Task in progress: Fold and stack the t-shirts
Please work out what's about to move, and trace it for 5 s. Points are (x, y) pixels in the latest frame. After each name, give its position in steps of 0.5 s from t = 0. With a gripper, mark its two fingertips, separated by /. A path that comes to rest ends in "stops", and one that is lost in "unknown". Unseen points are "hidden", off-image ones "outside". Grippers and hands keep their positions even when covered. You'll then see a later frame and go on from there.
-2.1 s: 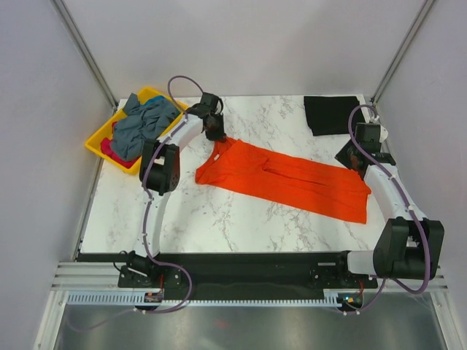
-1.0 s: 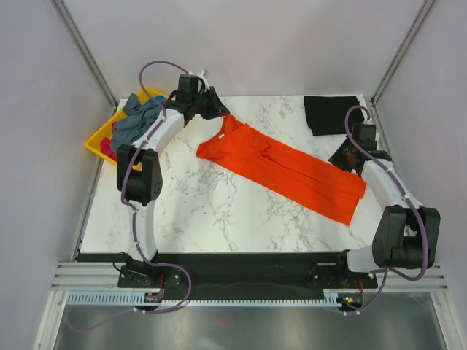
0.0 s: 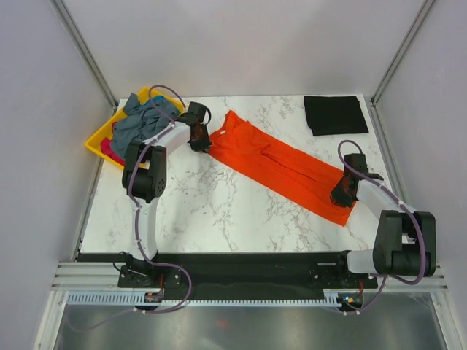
orange t-shirt: (280, 168) (282, 160) (282, 160) (282, 160) (282, 160) (282, 160) (282, 160) (280, 162) (271, 171) (257, 186) (255, 186)
robot's left gripper: (206, 152)/(207, 151) (211, 132)/(214, 131) (222, 139)/(229, 137) (284, 216)/(292, 213) (310, 229)/(319, 226) (315, 230)/(323, 227) (317, 228)/(322, 225) (319, 227)/(319, 227) (284, 241)/(284, 241) (234, 259)/(234, 259) (216, 213)/(225, 210)
robot's right gripper: (333, 201)/(335, 203) (339, 165)/(343, 167) (342, 161)/(346, 164) (348, 153)/(353, 156) (350, 155)/(356, 158) (352, 158)/(357, 161) (352, 158)/(358, 162) (351, 160)/(357, 163) (343, 164)/(350, 168) (315, 200)/(321, 203) (302, 199)/(308, 201)

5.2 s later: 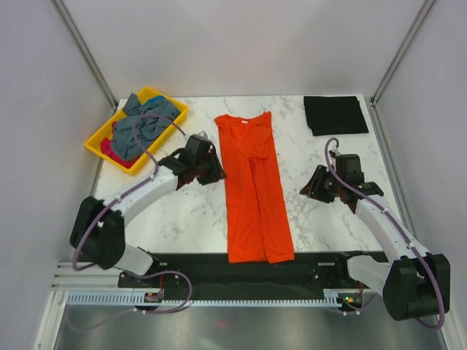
robot's left gripper: (218, 179)/(226, 176) (212, 127)/(215, 126) (217, 123)/(219, 122) (217, 113)/(220, 112) (212, 110)/(217, 108) (217, 186)/(223, 185) (215, 238)/(223, 237) (221, 246)/(229, 245) (222, 246)/(227, 245) (223, 247)/(231, 246) (228, 249)/(230, 249)
robot's right gripper: (300, 192)/(307, 195) (299, 190)/(305, 192) (297, 173)/(302, 176) (294, 167)/(299, 169) (295, 178)/(302, 181) (295, 211)/(301, 214) (287, 228)/(294, 230) (284, 239)/(292, 241) (282, 243)/(289, 244) stops

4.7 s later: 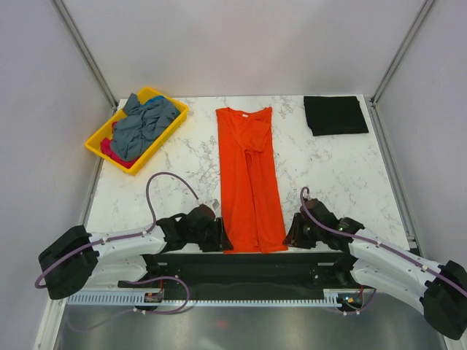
orange t-shirt: (250, 181) (250, 181) (250, 181) (250, 180) (249, 176) (248, 164) (247, 157) (247, 153) stops
robot's left gripper: (224, 248)/(232, 247) (228, 249)/(228, 249) (222, 252)/(228, 251) (223, 254)/(223, 254) (231, 239)/(231, 239) (226, 197)/(226, 197) (227, 165)/(227, 165) (225, 156)/(225, 156) (225, 151)/(225, 151) (220, 152)/(224, 150) (230, 153)/(232, 152)
robot's right gripper: (283, 244)/(288, 245) (283, 247)/(288, 249) (284, 247)/(284, 247) (283, 245)/(283, 245) (283, 231)/(283, 231) (270, 189)/(270, 189) (271, 158)/(271, 158) (270, 149)/(270, 149) (271, 147)/(271, 147) (270, 145)/(272, 145) (265, 151)/(266, 151)

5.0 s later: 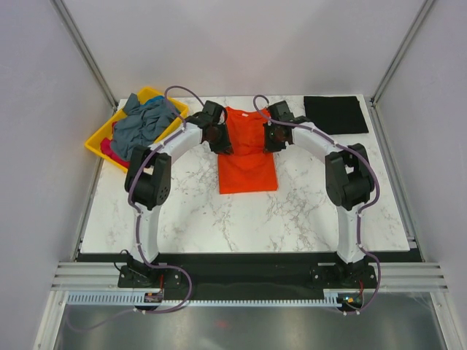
orange t-shirt: (247, 152) (246, 149) (246, 146) (246, 144) (248, 150) (251, 159) (257, 166) (259, 168) stops
robot's left gripper: (230, 153)/(232, 152) (229, 150)/(231, 149) (224, 143)/(228, 142) (213, 164)/(220, 162) (215, 175)/(219, 174) (216, 190)/(220, 189) (227, 156)/(230, 155) (239, 153)/(240, 153) (239, 153)/(241, 153) (231, 150)/(236, 148) (223, 204)/(230, 202)
robot's right gripper: (265, 151)/(266, 152) (263, 148)/(264, 148) (268, 146)/(271, 147) (267, 168)/(274, 168) (267, 180)/(268, 180) (275, 194)/(275, 194) (285, 202)/(285, 202) (288, 205)/(288, 205) (290, 206)/(290, 206) (289, 203)/(295, 205) (289, 209)/(295, 212)

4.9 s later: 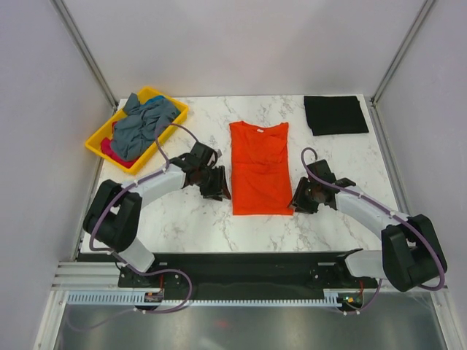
orange t-shirt: (260, 170) (260, 170) (260, 170) (260, 170) (265, 173) (266, 183) (266, 171) (264, 164) (264, 151) stops
robot's left gripper: (222, 199)/(230, 197) (227, 216)/(235, 213) (232, 214)/(237, 212) (235, 215)/(237, 215) (238, 213)/(238, 213) (241, 220)/(241, 220) (241, 189)/(241, 189) (239, 148)/(239, 148) (242, 126)/(242, 126) (223, 135)/(231, 133) (236, 151)/(243, 150)
robot's right gripper: (288, 207)/(295, 210) (289, 212)/(295, 215) (288, 210)/(293, 213) (291, 212)/(291, 212) (298, 214)/(298, 214) (305, 214)/(305, 214) (301, 179)/(301, 179) (291, 143)/(291, 143) (290, 129)/(290, 129) (290, 136)/(299, 138) (285, 148)/(292, 149)

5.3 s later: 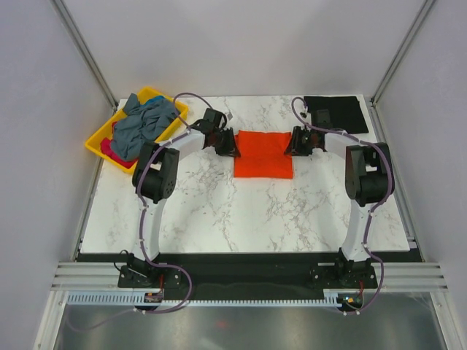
orange t-shirt: (263, 155) (262, 160) (262, 162) (263, 160) (263, 159) (263, 159) (267, 161) stops
robot's left gripper: (239, 156)/(240, 156) (235, 150)/(241, 149) (241, 144)/(246, 143) (232, 140)/(238, 139) (228, 148)/(235, 146) (232, 146)/(241, 144) (244, 146)/(245, 146) (248, 147)/(248, 147) (242, 150)/(247, 147) (236, 144)/(242, 140) (229, 154)/(236, 151)
robot's right gripper: (285, 153)/(290, 154) (287, 153)/(294, 155) (291, 146)/(296, 147) (291, 145)/(297, 146) (293, 145)/(302, 147) (290, 151)/(299, 154) (291, 152)/(299, 155) (293, 149)/(301, 151) stops

